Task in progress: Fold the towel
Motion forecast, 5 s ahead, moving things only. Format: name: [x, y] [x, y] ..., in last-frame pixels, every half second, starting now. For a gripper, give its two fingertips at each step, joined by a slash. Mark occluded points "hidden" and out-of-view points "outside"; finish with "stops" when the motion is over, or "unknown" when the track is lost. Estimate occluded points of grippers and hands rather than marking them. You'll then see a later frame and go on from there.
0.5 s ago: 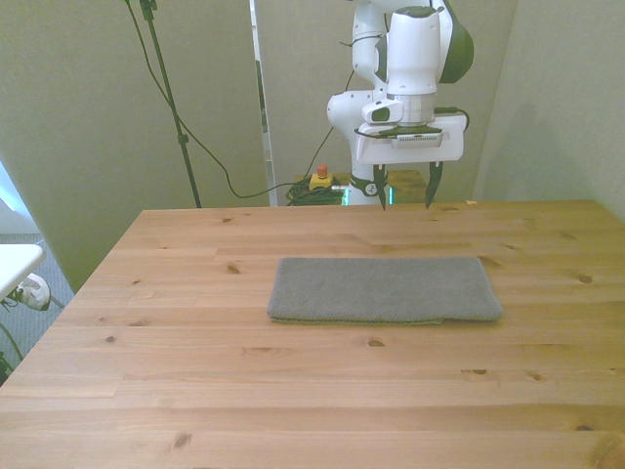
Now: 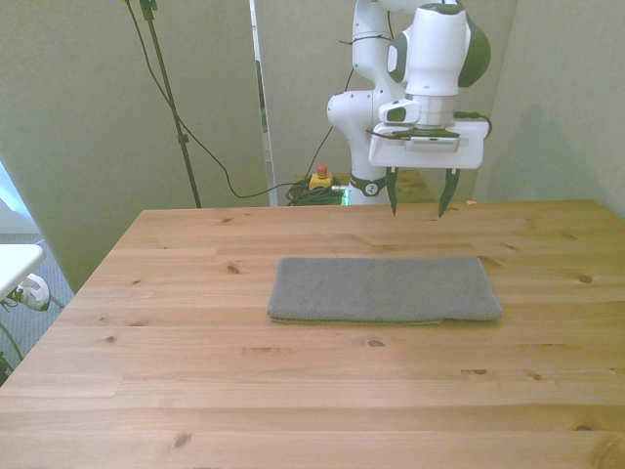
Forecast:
gray towel: [384, 289] [384, 289] [384, 289] [384, 289] [381, 289] [378, 289] [374, 288] [367, 286] [350, 283] [333, 280] [319, 280]
gripper: [396, 211]/[437, 213] [442, 243]/[484, 257] [463, 261]/[501, 281] [453, 268]/[490, 290] [430, 268]/[466, 290] [431, 271]/[463, 290] [439, 276]/[457, 287] [449, 257]/[450, 257] [403, 218]/[403, 219] [335, 219]/[336, 219] [294, 247]/[295, 247]

